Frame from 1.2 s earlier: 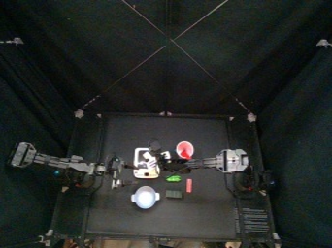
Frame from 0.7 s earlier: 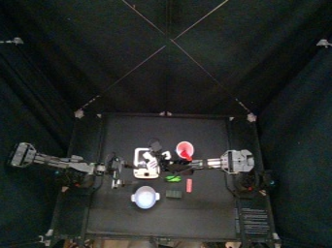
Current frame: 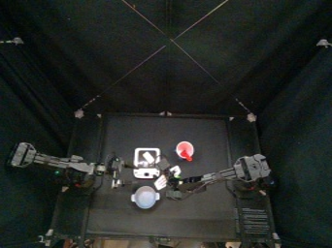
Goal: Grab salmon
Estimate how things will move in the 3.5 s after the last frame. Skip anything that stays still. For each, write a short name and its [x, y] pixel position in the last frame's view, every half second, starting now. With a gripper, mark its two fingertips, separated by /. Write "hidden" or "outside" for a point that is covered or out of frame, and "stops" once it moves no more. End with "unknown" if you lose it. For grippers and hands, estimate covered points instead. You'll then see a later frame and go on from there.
robot's right gripper: [152, 174]/[161, 167] [165, 183]/[174, 176] [175, 185]/[186, 180] [183, 187]/[194, 184] [183, 189]/[193, 185] [183, 188]/[193, 184] stops

